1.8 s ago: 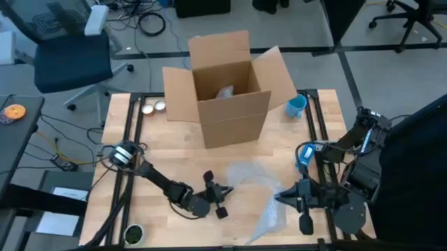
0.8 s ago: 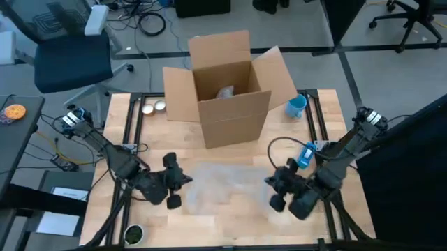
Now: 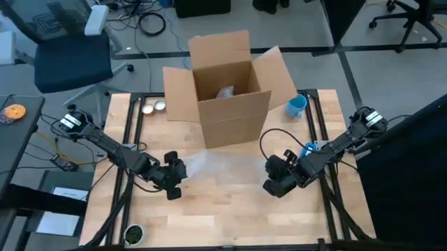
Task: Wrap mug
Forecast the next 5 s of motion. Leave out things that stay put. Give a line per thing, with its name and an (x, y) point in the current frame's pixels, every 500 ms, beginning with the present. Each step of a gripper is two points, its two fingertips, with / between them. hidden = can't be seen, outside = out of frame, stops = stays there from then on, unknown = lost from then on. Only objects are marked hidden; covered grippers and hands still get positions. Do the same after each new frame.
clear bubble wrap sheet: (225, 169) (222, 167) (223, 167) (224, 167) (225, 167) (221, 186) (225, 193) (224, 187) (222, 182) (221, 176) (221, 175)
left gripper: (183, 171)/(183, 172) (176, 167)/(176, 169) (176, 168)/(176, 169) (177, 168)/(177, 169) (177, 168)/(177, 169) (175, 178)/(175, 180) (173, 176)/(173, 177) (179, 162)/(179, 163) (182, 146)/(182, 148) (182, 138)/(182, 140) (180, 138)/(178, 145)
right gripper: (268, 175)/(268, 174) (269, 174)/(270, 167) (261, 182)/(262, 177) (254, 189)/(255, 186) (246, 197)/(247, 195) (263, 209)/(264, 207) (273, 197)/(273, 195) (273, 181)/(274, 179) (269, 179)/(269, 175) (276, 174)/(276, 164) (287, 155)/(288, 144)

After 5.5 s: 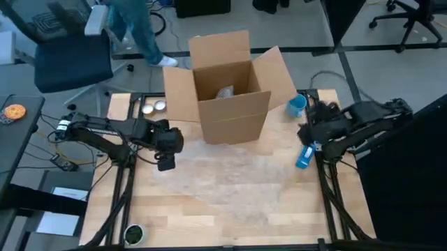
blue mug: (296, 106) (296, 106) (296, 106) (296, 106) (295, 107) (295, 107) (294, 108) (289, 112) (286, 120) (287, 134) (283, 151)
left gripper: (177, 137)/(174, 150) (188, 142)/(186, 156) (200, 148)/(199, 162) (211, 153)/(211, 167) (212, 156)/(211, 170) (212, 156)/(211, 170) (211, 157)/(210, 171) (207, 159)/(206, 173) (203, 164)/(201, 177) (197, 174)/(195, 187) (194, 179)/(191, 192)
right gripper: (298, 135)/(300, 124) (298, 125)/(299, 116) (297, 116)/(299, 107) (296, 106)/(299, 98) (293, 105)/(296, 98) (293, 104)/(295, 99) (291, 104)/(292, 102) (286, 107)/(288, 105) (284, 115)/(286, 113) (287, 129)/(288, 127) (284, 147)/(284, 145)

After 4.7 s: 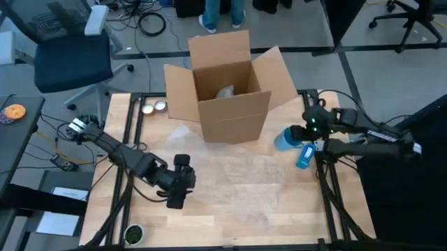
clear bubble wrap sheet: (223, 175) (223, 176) (223, 178) (223, 180) (225, 185) stops
blue mug: (287, 139) (280, 158) (273, 176) (266, 189) (254, 183) (228, 187) (225, 183) (223, 179) stops
left gripper: (195, 179)/(192, 192) (193, 179)/(191, 191) (191, 179)/(190, 191) (190, 184)/(188, 196) (190, 203)/(187, 215) (189, 201)/(186, 213) (191, 197)/(189, 211) (193, 192)/(193, 208) (195, 189)/(195, 204) stops
right gripper: (288, 135)/(288, 133) (281, 154)/(281, 152) (275, 174)/(274, 172) (268, 187)/(268, 185) (258, 183)/(258, 181) (233, 188)/(232, 186) (228, 186)/(228, 183) (223, 183)/(223, 181) (224, 182)/(223, 180) (224, 182)/(223, 179) (222, 183)/(221, 176)

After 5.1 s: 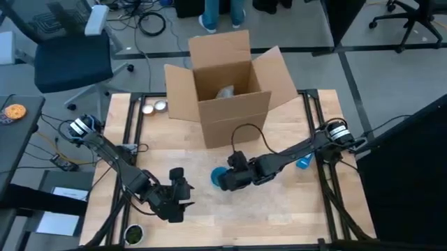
left gripper: (195, 188)/(195, 203) (196, 186)/(196, 202) (197, 186)/(198, 201) (200, 185)/(201, 200) (206, 182)/(207, 197) (220, 175)/(221, 190) (236, 167)/(235, 181) (244, 167)/(242, 181) (247, 175)/(243, 188) (244, 179)/(240, 186) (236, 176)/(235, 179)
right gripper: (221, 183)/(221, 175) (259, 181)/(256, 170) (269, 176)/(265, 166) (270, 174)/(267, 165) (260, 172)/(258, 169) (247, 173)/(247, 172) (245, 175)/(245, 173) (246, 183)/(246, 181) (245, 186)/(245, 184) (242, 192)/(242, 189) (248, 208)/(247, 200)

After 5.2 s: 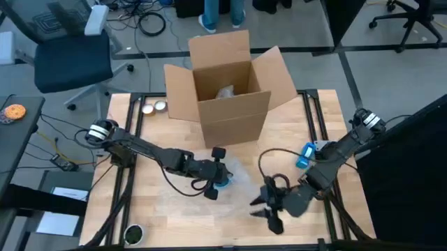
clear bubble wrap sheet: (215, 186) (215, 186) (215, 186) (215, 186) (213, 186) (211, 186) (208, 186) (204, 186) (200, 185) stops
left gripper: (233, 174)/(233, 176) (234, 171)/(234, 172) (234, 171)/(234, 172) (234, 170)/(234, 172) (232, 173)/(232, 174) (227, 179)/(227, 180) (223, 185)/(222, 186) (219, 191)/(218, 193) (217, 197)/(216, 199) (214, 204)/(214, 206) (211, 213)/(209, 216)
right gripper: (250, 214)/(249, 204) (274, 222)/(277, 213) (280, 212)/(283, 203) (275, 214)/(277, 209) (265, 216)/(266, 214) (255, 213)/(255, 212) (244, 210)/(245, 209) (236, 203)/(236, 202) (228, 194)/(228, 192) (221, 178)/(221, 176) (217, 173)/(217, 171)

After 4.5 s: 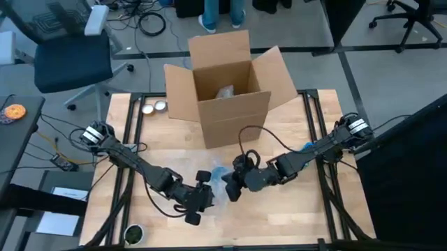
left gripper: (214, 204)/(214, 206) (211, 213)/(209, 216) (210, 207)/(208, 218) (207, 207)/(204, 218) (211, 199)/(209, 209) (215, 190)/(214, 199) (217, 185)/(217, 194) (215, 183)/(216, 191) (209, 180)/(209, 190) (206, 184)/(206, 193) (217, 189)/(216, 198)
right gripper: (221, 178)/(221, 176) (217, 173)/(217, 171) (211, 176)/(211, 174) (210, 179)/(210, 177) (211, 179)/(211, 178) (212, 180)/(212, 178) (214, 182)/(214, 178) (215, 184)/(217, 177) (215, 185)/(217, 175) (218, 188)/(219, 178) (224, 188)/(224, 178)

